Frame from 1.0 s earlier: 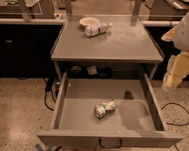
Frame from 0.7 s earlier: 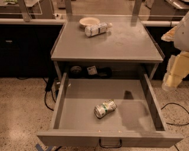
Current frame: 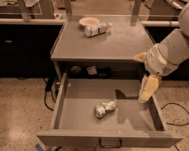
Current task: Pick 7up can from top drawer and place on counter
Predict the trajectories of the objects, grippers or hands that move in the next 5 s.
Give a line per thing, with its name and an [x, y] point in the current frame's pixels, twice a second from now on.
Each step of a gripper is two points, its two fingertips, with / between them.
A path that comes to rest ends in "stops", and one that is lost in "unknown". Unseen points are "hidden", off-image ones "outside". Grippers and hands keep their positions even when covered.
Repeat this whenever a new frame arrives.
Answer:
robot gripper with yellow fingers: [134, 58]/[142, 101] [122, 67]/[134, 106] [121, 70]/[134, 107] [113, 76]/[125, 111] [107, 84]/[118, 117] [101, 91]/[112, 125] [98, 96]/[108, 126] [99, 99]/[106, 123] [100, 106]/[103, 118] stops

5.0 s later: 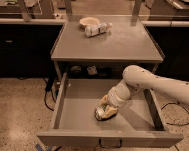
green and silver 7up can: [106, 111] [109, 105] [113, 93] [117, 74] [118, 64] [118, 60] [119, 52] [120, 48] [120, 47] [118, 48] [117, 48]
robot gripper with yellow fingers: [100, 106]/[103, 118] [101, 100]/[105, 113] [103, 88]/[107, 103] [106, 68]/[111, 83] [107, 59]/[113, 73] [106, 55]/[114, 68] [108, 48]/[116, 59] [110, 44]/[117, 53] [111, 44]/[118, 52] [110, 43]/[117, 52] [109, 39]/[118, 52]

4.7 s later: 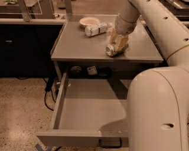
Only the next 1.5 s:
robot gripper with yellow fingers: [110, 42]/[116, 51] [109, 37]/[119, 53] [107, 32]/[122, 55] [106, 29]/[124, 56]

